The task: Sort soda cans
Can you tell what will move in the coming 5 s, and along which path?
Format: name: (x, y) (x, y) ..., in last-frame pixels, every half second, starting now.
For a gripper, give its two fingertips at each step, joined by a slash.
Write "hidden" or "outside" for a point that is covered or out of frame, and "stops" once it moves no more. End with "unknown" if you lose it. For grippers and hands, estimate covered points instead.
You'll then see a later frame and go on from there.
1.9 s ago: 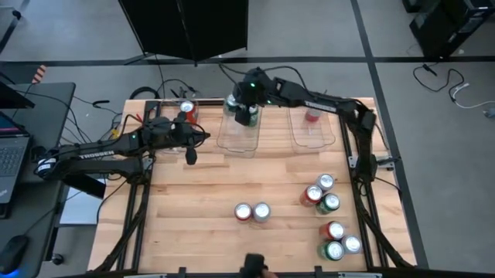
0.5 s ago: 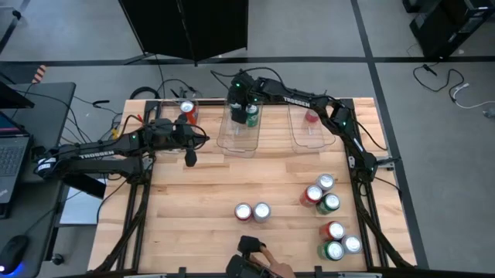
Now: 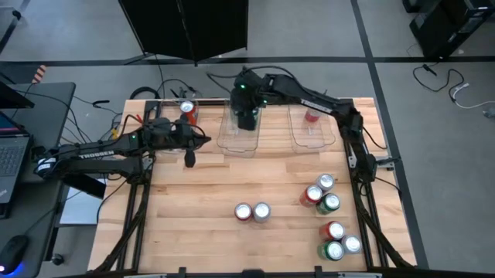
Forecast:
silver and pink soda can: (261, 212) (261, 212) (261, 212) (261, 212) (261, 212) (261, 212) (274, 159) (288, 111) (299, 98) (299, 104) (299, 107)
robot's left gripper: (211, 139)/(211, 139) (213, 153)/(213, 153) (213, 151)/(213, 151) (212, 152)/(212, 152) (212, 153)/(212, 153) (212, 153)/(212, 153) (214, 148)/(214, 148) stops
robot's right gripper: (237, 115)/(238, 105) (248, 139)/(248, 138) (264, 186)/(264, 182) (262, 210)/(263, 189) (260, 221)/(260, 199) (261, 222)/(261, 203) (265, 189)/(269, 176) (288, 104)/(300, 97) (288, 96)/(300, 92) (288, 101)/(300, 97) (290, 106)/(302, 102)

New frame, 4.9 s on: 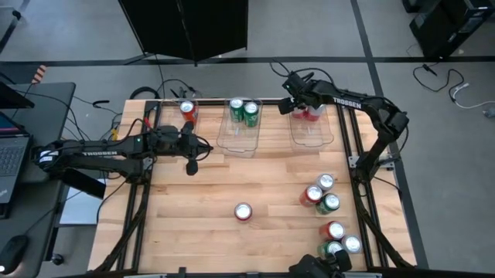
red soda can: (244, 212) (244, 212) (244, 212) (244, 212) (244, 212) (242, 211) (233, 204) stops
robot's left gripper: (213, 148)/(213, 148) (213, 148)/(213, 149) (213, 148)/(213, 149) (216, 160)/(216, 160) (219, 179)/(219, 179) (216, 187)/(216, 187) (216, 187)/(216, 187) (218, 189)/(216, 194) (228, 188)/(225, 203) (233, 189)/(230, 208) (237, 190)/(235, 205)
robot's right gripper: (290, 105)/(302, 102) (291, 104)/(306, 99) (292, 97)/(307, 90) (276, 124)/(279, 119) (257, 183)/(257, 183) (252, 219)/(252, 219) (242, 199)/(242, 199) (240, 191)/(240, 191) stops

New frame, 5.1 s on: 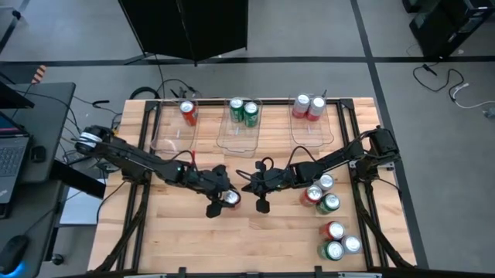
red soda can: (232, 200) (206, 165) (180, 130) (165, 109) (173, 108) (180, 107) (184, 106) (187, 105) stops
red soda can: (189, 114) (189, 114) (189, 114) (189, 114) (192, 112) (197, 110) (200, 109) (202, 108) (204, 108) (207, 109) (210, 110)
clear plastic bin: (175, 128) (175, 128) (175, 128) (175, 128) (177, 127) (181, 125) (185, 124) (187, 123) (189, 123) (191, 123) (193, 124)
robot's left gripper: (235, 189)/(234, 204) (204, 136)/(211, 149) (156, 104)/(170, 109) (160, 101)/(174, 103) (166, 102)/(179, 104) (174, 103)/(187, 105) (180, 101)/(192, 104) (180, 103)/(192, 105) (179, 102)/(194, 105) (181, 100)/(192, 103) (183, 96)/(193, 100)
robot's right gripper: (243, 190)/(243, 190) (242, 190)/(242, 190) (241, 189)/(241, 189) (241, 189)/(241, 189) (241, 189)/(241, 189) (241, 189)/(241, 189) (241, 189)/(241, 189) (241, 189)/(241, 189) (241, 189)/(241, 189) (241, 190)/(241, 190) (240, 182)/(240, 180)

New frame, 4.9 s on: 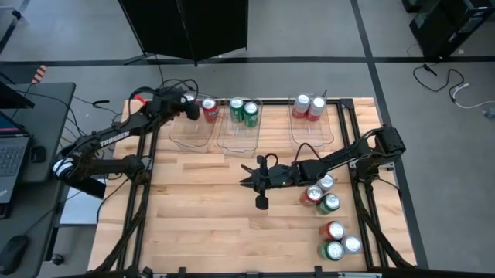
silver and pink soda can: (323, 185) (323, 185) (323, 185) (323, 185) (323, 185) (323, 185) (323, 185) (323, 185) (322, 185) (321, 185) (310, 187)
robot's left gripper: (184, 96)/(194, 100) (188, 101)/(198, 104) (188, 98)/(201, 103) (194, 96)/(202, 104) (204, 149)/(204, 149) (204, 149)/(204, 149) (215, 144)/(215, 144) (214, 143)/(214, 143) (215, 150)/(215, 150) stops
robot's right gripper: (240, 183)/(240, 182) (240, 180)/(240, 178) (240, 181)/(240, 178) (243, 173)/(244, 169) (253, 152)/(253, 152) (254, 148)/(255, 147) (256, 150)/(256, 149) (278, 175)/(281, 164) (320, 178)/(332, 169) (317, 185)/(332, 178) (316, 187)/(330, 180)

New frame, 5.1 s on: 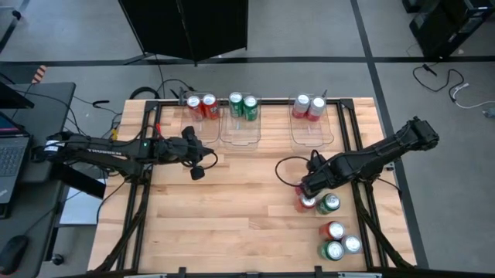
silver and pink soda can: (307, 188) (298, 187) (295, 187) (294, 184) (289, 174) (286, 154) (284, 155) (282, 156) (278, 158) (275, 159) (278, 153)
robot's right gripper: (313, 188)/(326, 180) (306, 183)/(313, 171) (303, 186)/(307, 173) (304, 192)/(307, 178) (289, 174)/(296, 164) (292, 168)/(303, 162) (291, 165)/(297, 152) (292, 166)/(298, 153) (280, 166)/(289, 156) (274, 176)/(282, 165) (295, 164)/(303, 152)

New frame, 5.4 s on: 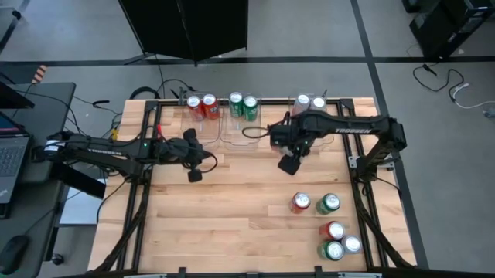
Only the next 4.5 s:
silver and pink soda can: (283, 146) (299, 168) (308, 171) (309, 171) (309, 175) (313, 184) (314, 186) (315, 186) (319, 186) (326, 184)
red soda can: (300, 202) (300, 202) (300, 202) (300, 202) (300, 202) (300, 202) (300, 202) (299, 203) (287, 216) (287, 216)
robot's left gripper: (213, 155)/(213, 155) (220, 168)/(220, 168) (221, 168)/(221, 168) (222, 171)/(222, 171) (221, 171)/(221, 171) (221, 171)/(221, 171) (221, 171)/(221, 171) (220, 175)/(220, 175) stops
robot's right gripper: (292, 165)/(300, 153) (304, 189)/(313, 179) (306, 183)/(316, 174) (311, 186)/(321, 178) (308, 187)/(320, 177) (308, 185)/(320, 175) (313, 172)/(314, 171) (312, 188)/(312, 188) (287, 201)/(287, 201) (320, 182)/(324, 179)

